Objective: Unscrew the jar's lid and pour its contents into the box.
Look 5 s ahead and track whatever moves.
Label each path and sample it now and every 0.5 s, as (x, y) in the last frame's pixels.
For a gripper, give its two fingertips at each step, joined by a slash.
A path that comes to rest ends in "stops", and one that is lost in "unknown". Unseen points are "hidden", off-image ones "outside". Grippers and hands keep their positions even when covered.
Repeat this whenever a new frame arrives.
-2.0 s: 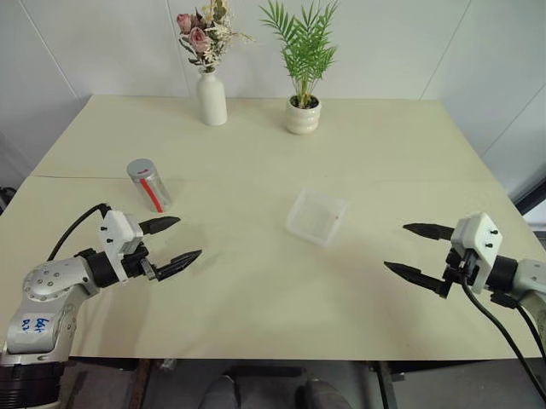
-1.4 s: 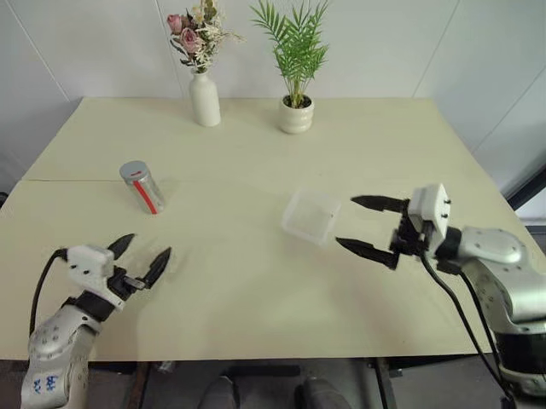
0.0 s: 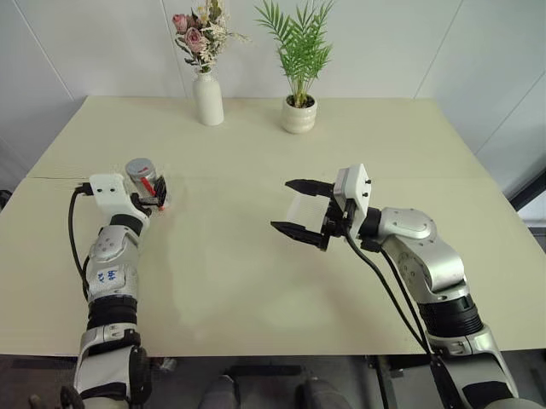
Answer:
silver jar with red stripe: (148, 187) (147, 186) (146, 186) (180, 194) (221, 211) (247, 222) (254, 217) (257, 215) (257, 215) (252, 224) (266, 241)
gray lid with red mark: (140, 168) (138, 168) (136, 169) (172, 173) (217, 187) (246, 201) (253, 195) (255, 193) (255, 191) (251, 202) (264, 220)
left gripper: (126, 177)/(162, 175) (126, 175)/(160, 172) (126, 176)/(156, 172) (167, 176)/(191, 186) (216, 187)/(233, 208) (246, 198)/(259, 223) (252, 194)/(264, 218) (254, 192)/(266, 217) (254, 191)/(266, 216) (251, 199)/(261, 227) (268, 211)/(275, 248)
right gripper: (285, 183)/(270, 222) (284, 183)/(268, 222) (282, 182)/(267, 222) (296, 183)/(279, 221) (305, 173)/(285, 210) (278, 169)/(255, 203) (264, 176)/(239, 204) (260, 181)/(236, 204) (255, 179)/(237, 198) (249, 188)/(233, 210) (254, 205)/(252, 237)

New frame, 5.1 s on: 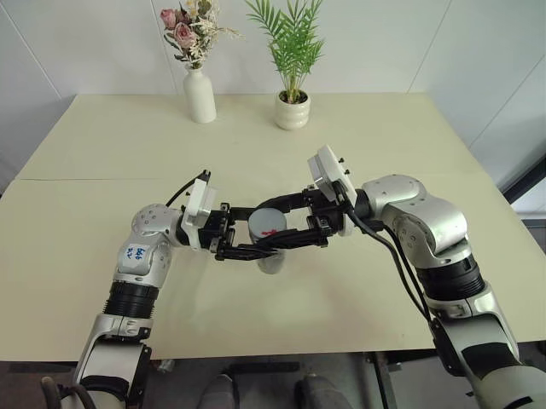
gray lid with red mark: (267, 223) (264, 219) (264, 215) (270, 215) (266, 214) stops
left gripper: (271, 214)/(278, 252) (267, 212)/(275, 247) (266, 210)/(275, 243) (272, 210)/(281, 242) (268, 210)/(277, 240) stops
right gripper: (255, 208)/(256, 243) (256, 195)/(253, 236) (257, 184)/(248, 228) (259, 185)/(244, 223) (285, 187)/(271, 222) (317, 187)/(304, 222) (265, 181)/(251, 220) (256, 187)/(241, 224) (261, 187)/(247, 225) (268, 189)/(255, 227) (274, 192)/(262, 229)

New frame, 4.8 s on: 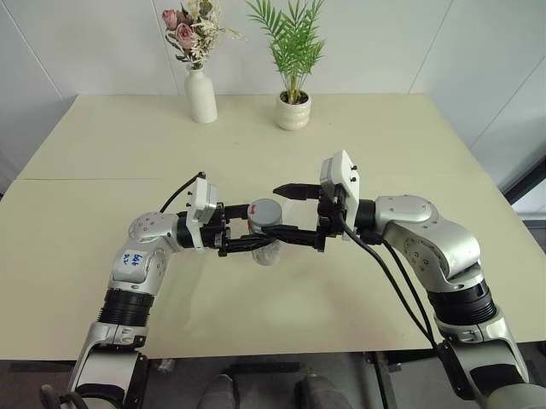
gray lid with red mark: (264, 212) (264, 213) (264, 214) (264, 214) (264, 214) (262, 212) (261, 209) (271, 176) (340, 182) (409, 208) (404, 227)
right gripper: (272, 191)/(260, 228) (277, 192)/(266, 230) (285, 191)/(275, 228) (267, 190)/(258, 228) (259, 191)/(250, 228) (256, 195)/(249, 223) (253, 193)/(247, 219) (263, 159)/(257, 186) (338, 168)/(324, 188) (413, 198)/(393, 208) (403, 210)/(383, 222)

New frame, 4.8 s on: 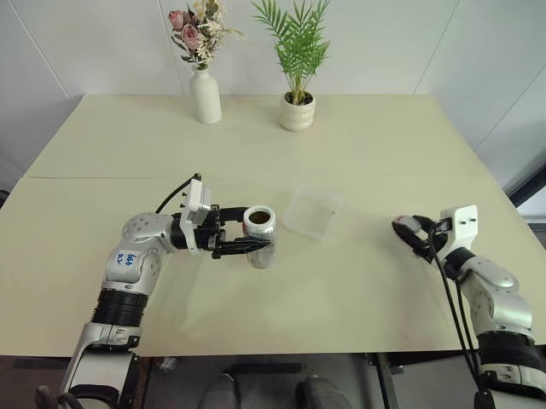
silver jar with red stripe: (259, 237) (255, 217) (253, 198) (269, 183) (288, 168) hidden hidden (315, 168) (271, 164) (195, 176) (166, 189)
gray lid with red mark: (407, 225) (400, 231) (394, 236) (395, 234) (395, 234) (396, 234) (393, 233) (391, 231) (389, 229) hidden hidden
left gripper: (261, 212)/(271, 242) (257, 193)/(267, 222) (255, 176)/(266, 202) (273, 164)/(281, 187) (299, 156)/(290, 185) (311, 169)/(294, 192) (328, 157)/(307, 188) (330, 151)/(317, 184) (272, 144)/(285, 164) (182, 157)/(206, 167) (148, 172)/(177, 177)
right gripper: (412, 216)/(392, 222) (390, 202)/(371, 221) (369, 191)/(351, 220) (362, 200)/(343, 226) (376, 203)/(354, 225) (371, 202)/(346, 220) (376, 201)/(350, 219) (377, 197)/(351, 216) (354, 192)/(335, 218) (337, 200)/(324, 231) (331, 205)/(319, 239)

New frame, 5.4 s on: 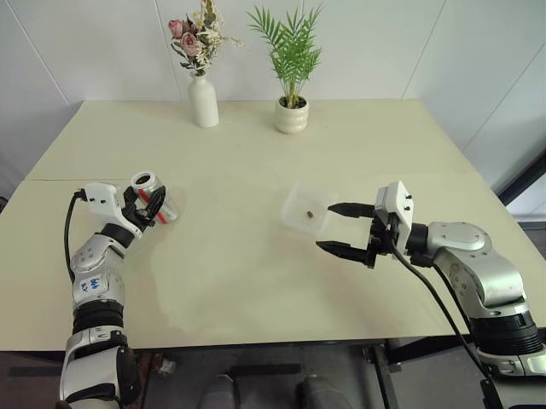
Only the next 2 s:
left gripper: (135, 182)/(164, 186) (132, 188)/(166, 198) (139, 202)/(169, 230) (201, 211)/(216, 252) (195, 226)/(208, 266)
right gripper: (327, 208)/(316, 243) (329, 209)/(317, 244) (342, 212)/(331, 248) (358, 210)/(347, 248) (364, 218)/(354, 256)

